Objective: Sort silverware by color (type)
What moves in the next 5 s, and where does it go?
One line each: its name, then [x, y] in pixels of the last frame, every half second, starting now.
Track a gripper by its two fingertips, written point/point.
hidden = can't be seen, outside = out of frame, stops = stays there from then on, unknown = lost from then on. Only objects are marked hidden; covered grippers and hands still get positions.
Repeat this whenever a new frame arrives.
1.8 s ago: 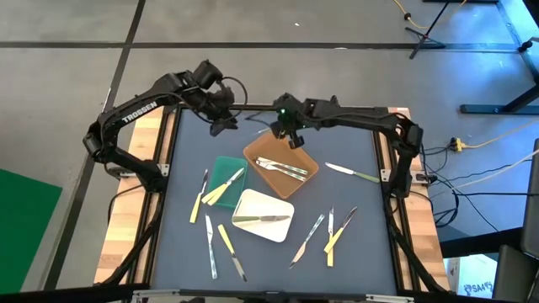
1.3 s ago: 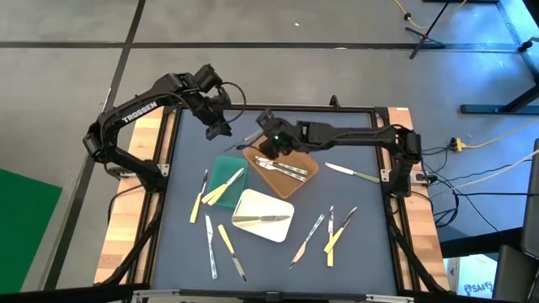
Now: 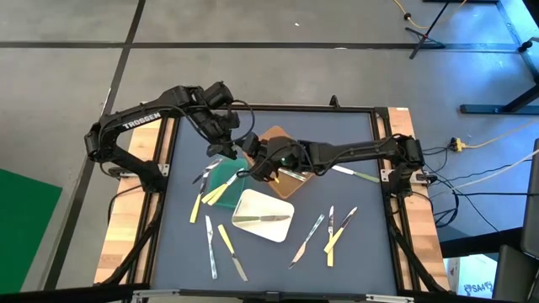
green-handled knife: [216, 164] [216, 164] [215, 161] [216, 161] [218, 159] [223, 158] [239, 168] [254, 182] [258, 189] [263, 191] [266, 192]
robot's left gripper: [236, 155]/[236, 159] [236, 155]/[236, 159] [236, 156]/[236, 157] [236, 156]/[236, 157] [236, 153]/[236, 153] [236, 149]/[236, 150] [249, 151]/[250, 152] [270, 172]/[270, 173] [263, 181]/[264, 182] [271, 186]/[272, 187] [277, 189]/[278, 190]
robot's right gripper: [237, 143]/[237, 143] [237, 145]/[237, 145] [237, 145]/[237, 145] [237, 145]/[237, 145] [240, 142]/[238, 139] [262, 141]/[260, 136] [295, 126]/[294, 119] [308, 114]/[308, 108] [304, 120]/[305, 113] [300, 118]/[301, 112] [299, 117]/[300, 111]

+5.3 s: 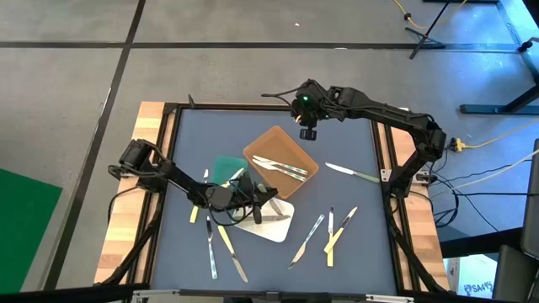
green-handled knife: [267, 194] [266, 198] [265, 199] [264, 201] [262, 206] [260, 210] stops
robot's left gripper: [277, 190]/[278, 192] [277, 188]/[279, 193] [276, 187]/[278, 195] [272, 186]/[274, 194] [262, 182]/[264, 191] [248, 183]/[249, 191] [210, 212]/[213, 213] [188, 213]/[195, 214] [191, 208]/[198, 211] stops
robot's right gripper: [298, 118]/[299, 111] [298, 118]/[299, 111] [299, 118]/[300, 112] [299, 118]/[300, 112] [300, 119]/[300, 113] [303, 122]/[304, 116] [303, 122]/[304, 116] [303, 122]/[304, 116] [303, 122]/[304, 116] [307, 122]/[308, 116] [327, 115]/[330, 108]

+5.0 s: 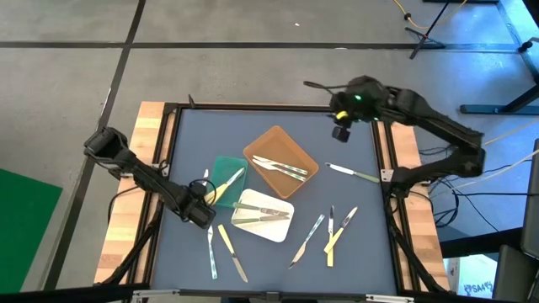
yellow-handled knife: [200, 196] [199, 197] [197, 200] [190, 202] [189, 196] [205, 192] [213, 199] [215, 196] [216, 191] [217, 185] [221, 184]
robot's left gripper: [193, 207]/[199, 211] [193, 209]/[198, 211] [190, 211]/[193, 212] [183, 214]/[186, 216] [180, 208]/[183, 209] [198, 204]/[200, 205] [207, 213]/[210, 213] [211, 204]/[214, 204] [211, 201]/[214, 200] [214, 198]/[217, 197] [211, 197]/[217, 196]
robot's right gripper: [327, 115]/[330, 108] [339, 130]/[342, 124] [331, 147]/[332, 141] stops

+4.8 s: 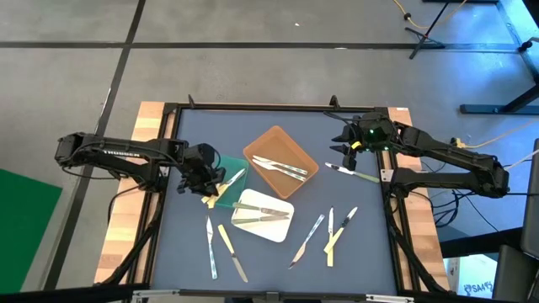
robot's left gripper: [215, 197]/[218, 196] [209, 198]/[215, 196] [210, 193]/[217, 192] [213, 183]/[219, 184] [213, 177]/[219, 179] [214, 168]/[220, 170] stops
robot's right gripper: [331, 147]/[332, 141] [331, 148]/[332, 142] [329, 157]/[329, 151] [327, 179]/[325, 173] [333, 203]/[329, 196] [322, 219]/[318, 212] [316, 223]/[313, 217] [316, 230]/[313, 224] stops

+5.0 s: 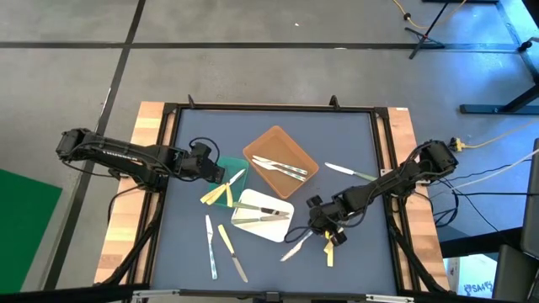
knife with blue-and-white handle: [304, 240] [302, 237] [302, 238] [302, 239] [301, 242] [293, 225] [280, 185] [282, 162] [286, 159] [282, 164] [282, 167]
robot's left gripper: [215, 166]/[221, 169] [215, 166]/[221, 169] [215, 166]/[221, 169] [215, 166]/[221, 169] [215, 166]/[221, 169] [214, 161]/[220, 164] [219, 156]/[225, 158] [229, 151]/[235, 155] stops
robot's right gripper: [316, 229]/[314, 226] [317, 230]/[316, 229] [315, 231]/[315, 230] [317, 230]/[317, 229] [318, 230]/[317, 230] [305, 223]/[304, 222] [296, 189]/[296, 188] [294, 162]/[294, 162] [295, 162]/[296, 162] [291, 166]/[292, 165] [292, 168]/[292, 167]

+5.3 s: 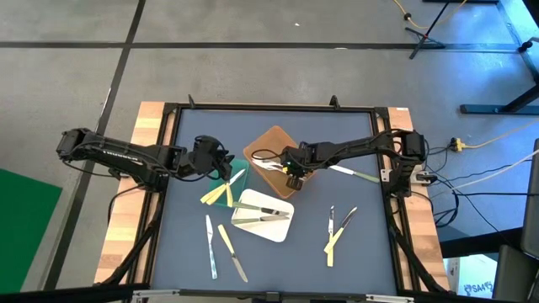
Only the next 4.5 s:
robot's right gripper: [292, 169]/[292, 168] [291, 171]/[293, 166] [291, 170]/[293, 164] [311, 171]/[312, 163] [334, 169]/[337, 162] [351, 180]/[354, 174] [352, 177]/[355, 171] [349, 177]/[353, 172] [351, 175]/[355, 170] [354, 176]/[358, 171]

